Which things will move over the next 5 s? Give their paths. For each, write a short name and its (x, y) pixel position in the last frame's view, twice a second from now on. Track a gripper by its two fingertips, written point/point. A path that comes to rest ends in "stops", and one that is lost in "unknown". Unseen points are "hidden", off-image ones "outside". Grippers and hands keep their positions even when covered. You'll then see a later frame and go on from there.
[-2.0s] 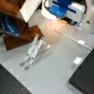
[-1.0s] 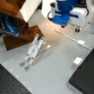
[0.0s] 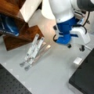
gripper: (71, 48)/(82, 50) (71, 53)/(82, 55) (72, 56)/(83, 56) (72, 58)/(83, 57) (73, 59)/(83, 58) (74, 62)/(83, 60) (74, 62)/(84, 60) (77, 61)/(80, 61) (79, 61)/(79, 61) (79, 61)/(79, 61) (80, 59)/(81, 59)

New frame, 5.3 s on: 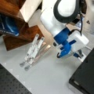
black box lid with white handle: (86, 74) (87, 71) (89, 73) hidden hidden hidden hidden hidden hidden hidden hidden
gripper: (82, 58)/(82, 58) (85, 56)/(86, 55) (89, 54)/(90, 54) outside outside outside outside outside outside outside outside

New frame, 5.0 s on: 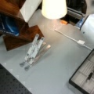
gripper: outside outside outside outside (84, 40)/outside (72, 35)/(86, 40) (70, 32)/(83, 37) (77, 28)/(89, 33) (82, 23)/outside (84, 22)/outside (85, 22)/outside

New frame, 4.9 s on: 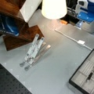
gripper: (85, 22)/outside (88, 24)/(92, 26) (91, 26)/(92, 26) (91, 29)/(91, 29) (89, 36)/(89, 36) (87, 42)/(87, 42) (87, 43)/(87, 43) (87, 44)/(87, 44) (86, 45)/(86, 45) stops

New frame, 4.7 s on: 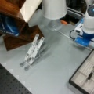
gripper: (86, 46)/(86, 46) (87, 45)/(87, 45) (88, 42)/(88, 42) (89, 38)/(89, 38) (85, 38)/(85, 38) (84, 40)/(84, 40) (84, 41)/(84, 41) (84, 43)/(84, 43) (84, 44)/(84, 44) (85, 43)/(85, 43) (86, 38)/(86, 38)

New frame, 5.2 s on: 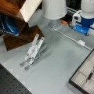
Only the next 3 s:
gripper: (86, 35)/(86, 35) (83, 29)/(83, 29) (81, 28)/(84, 29) (76, 25)/(86, 29) (70, 26)/(81, 31) (62, 28)/(74, 34) (59, 32)/(70, 39)

